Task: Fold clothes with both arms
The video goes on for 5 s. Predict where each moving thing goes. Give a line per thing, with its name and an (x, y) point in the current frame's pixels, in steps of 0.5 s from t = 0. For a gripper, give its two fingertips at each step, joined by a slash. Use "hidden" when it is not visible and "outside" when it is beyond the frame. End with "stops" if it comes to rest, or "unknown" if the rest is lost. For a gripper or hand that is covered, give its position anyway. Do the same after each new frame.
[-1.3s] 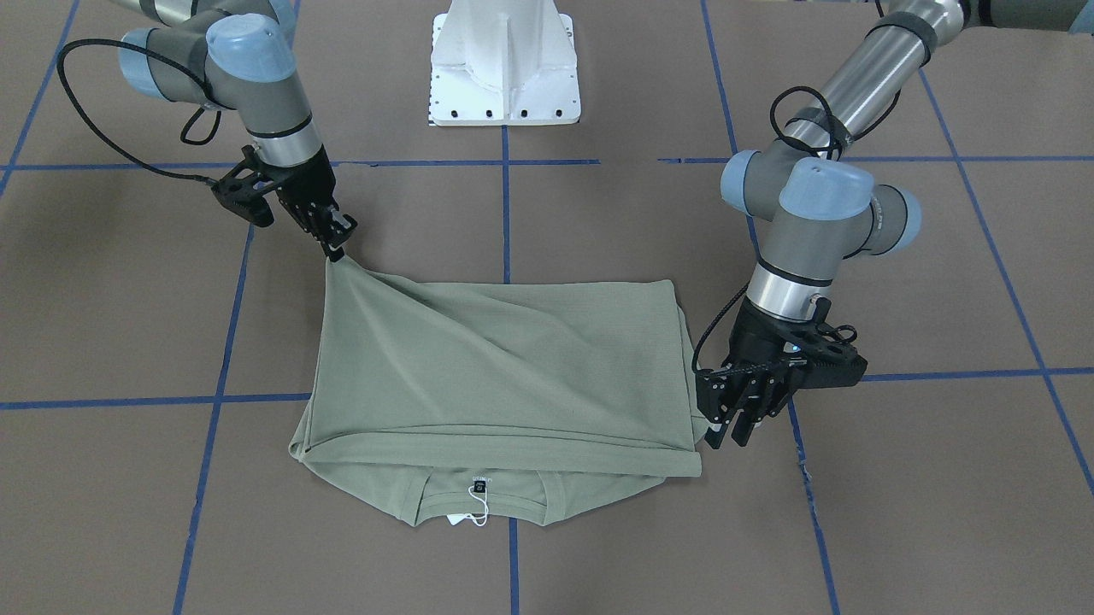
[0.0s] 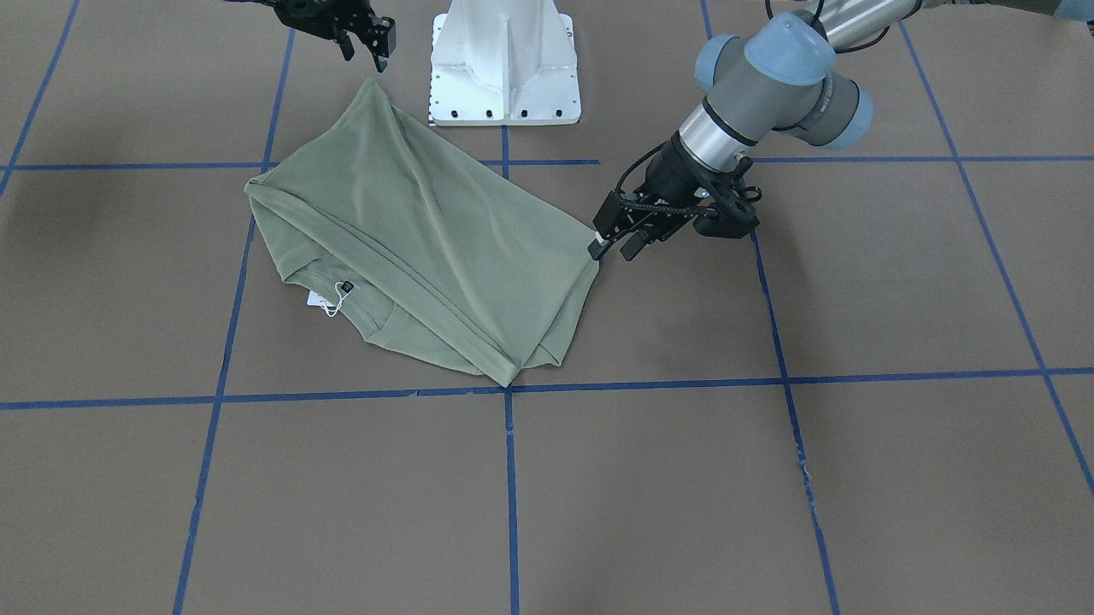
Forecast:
green t-shirt: (427, 251) (427, 251) (427, 251) (427, 251) (436, 255) (464, 299) (499, 353) (525, 395) stops
robot's left gripper: (621, 259)/(592, 257) (598, 221)/(569, 225) (604, 222)/(574, 228) (606, 233)/(578, 239) (606, 254)/(601, 255) (640, 357)/(637, 357) (637, 510)/(634, 511) (679, 430)/(650, 433) (685, 377)/(657, 378) (692, 373)/(665, 375) (695, 374)/(667, 376)
robot's right gripper: (383, 71)/(354, 61) (381, 133)/(338, 115) (381, 166)/(337, 148) (373, 181)/(328, 162) (367, 193)/(322, 173) (369, 194)/(325, 174) (377, 195)/(332, 176) (417, 205)/(370, 188) (446, 198)/(388, 203) (449, 207)/(421, 220) (457, 213)/(432, 226)

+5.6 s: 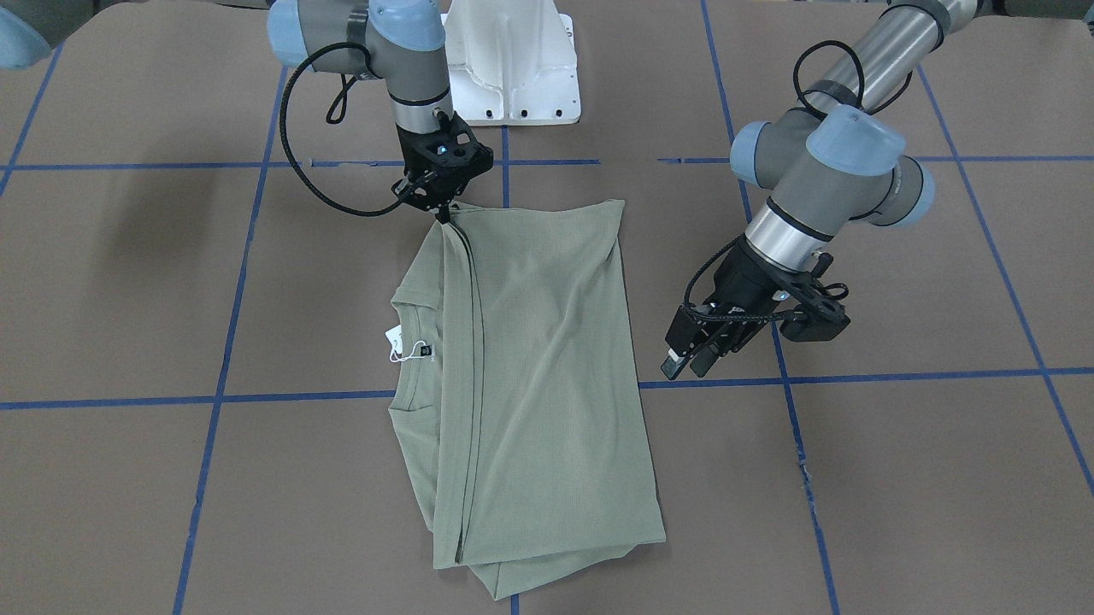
robot's left gripper: (694, 374)/(667, 376) (690, 372)/(664, 374) (689, 371)/(663, 374) (689, 371)/(662, 373) (689, 371)/(662, 373) (688, 371)/(662, 373) (689, 371)/(662, 373) (690, 371)/(663, 373) (669, 351)/(643, 353) (593, 256)/(568, 260) (593, 203)/(571, 208)
robot's right gripper: (445, 221)/(444, 221) (407, 222)/(407, 222) (400, 208)/(399, 208) (410, 201)/(395, 204) (447, 205)/(405, 199) (458, 223)/(423, 211) (458, 223)/(429, 213) (450, 222)/(448, 221) (451, 220)/(448, 219) (431, 209)/(428, 208) (423, 202)/(420, 201)

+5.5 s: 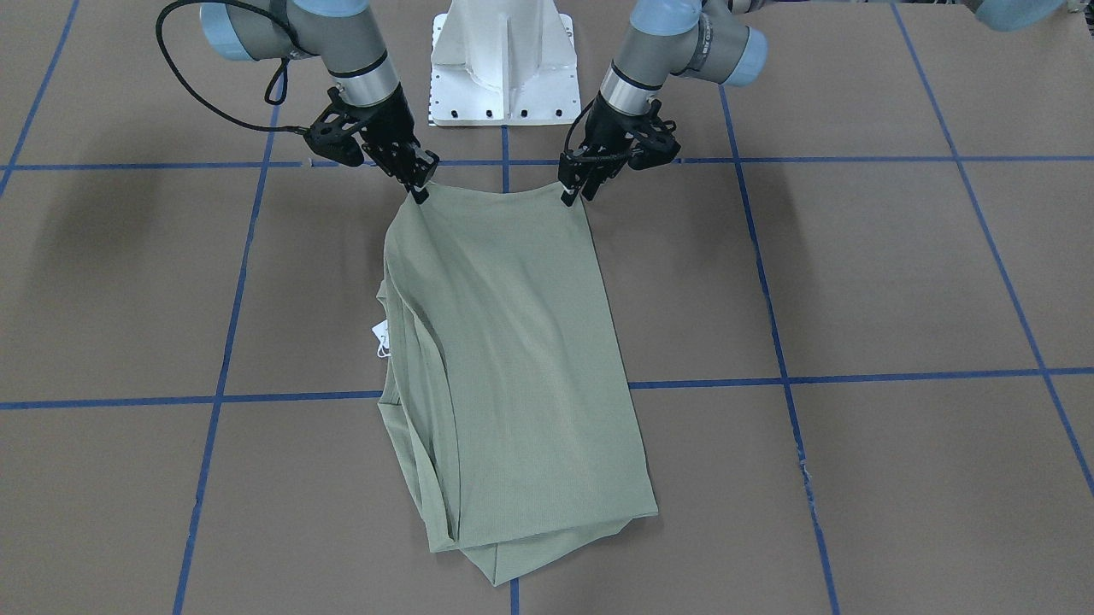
green t-shirt: (509, 383) (509, 383) (507, 378) (505, 373) (502, 364) (499, 353) (494, 339) (477, 290) (479, 310) (481, 333) (483, 356)
robot's left gripper: (586, 199)/(565, 205) (569, 199)/(562, 200) (567, 196)/(566, 196) (578, 190)/(557, 195) (569, 180)/(552, 184) (556, 179)/(555, 179) (552, 145)/(551, 145) (538, 100)/(537, 100) (556, 176)/(555, 176) (587, 276)/(585, 276) (605, 354)/(602, 355)
robot's right gripper: (423, 202)/(420, 201) (423, 202)/(420, 201) (422, 196)/(419, 195) (419, 191)/(416, 190) (419, 190)/(417, 189) (419, 190)/(417, 189) (418, 157)/(416, 156) (396, 126)/(394, 125) (408, 211)/(405, 209) (412, 315)/(409, 313) (413, 384)/(408, 383)

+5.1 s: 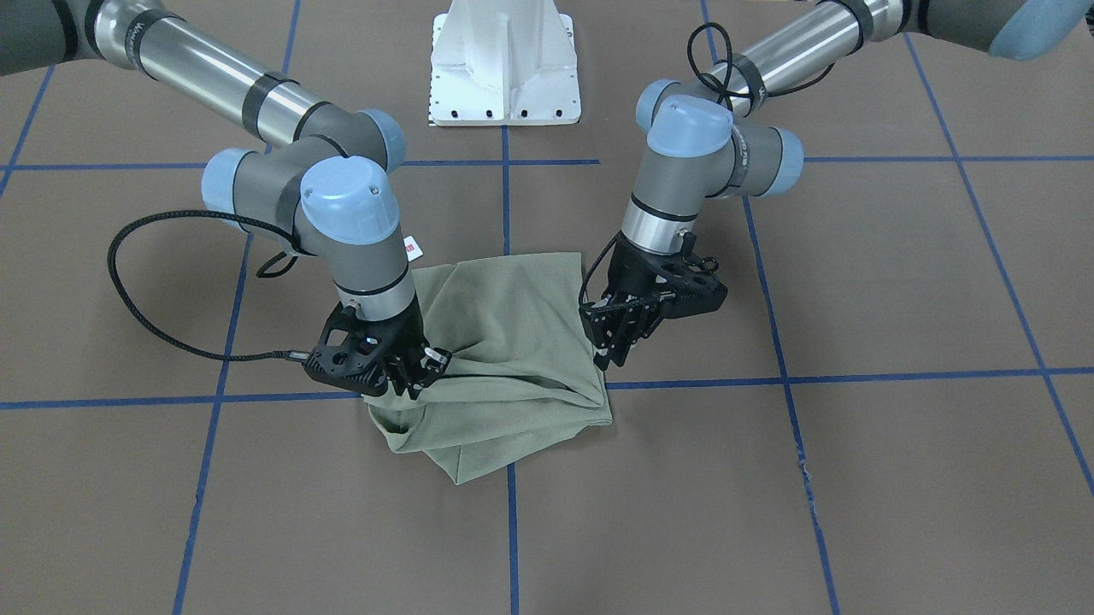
robot's left gripper: (611, 365)/(604, 366) (636, 388)/(610, 393) (663, 369)/(637, 370) (683, 364)/(656, 364) (684, 365)/(658, 366) (683, 364)/(656, 365) (695, 366)/(668, 366) (782, 361)/(752, 356) (979, 327)/(943, 316) outside/(1046, 274) outside
robot's right gripper: (413, 394)/(406, 392) (405, 441)/(354, 436) (431, 395)/(376, 390) (445, 355)/(441, 355) (447, 381)/(447, 381) (396, 461)/(396, 461) (319, 495)/(319, 495) (150, 451)/(150, 451) outside outside outside

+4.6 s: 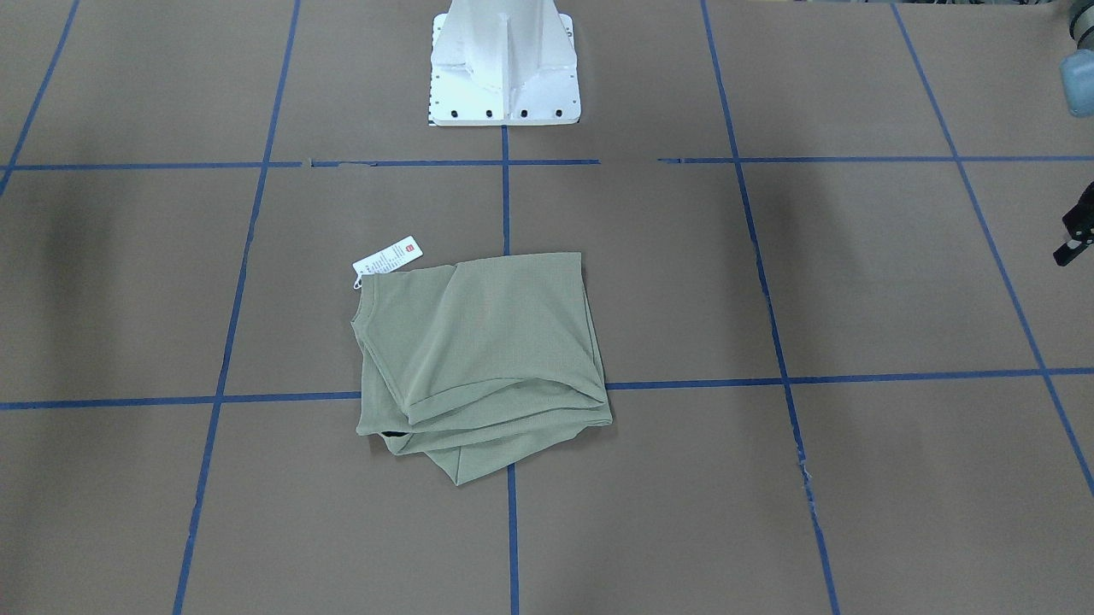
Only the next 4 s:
robot's left gripper: outside/(1064, 263) outside outside outside outside outside outside outside outside

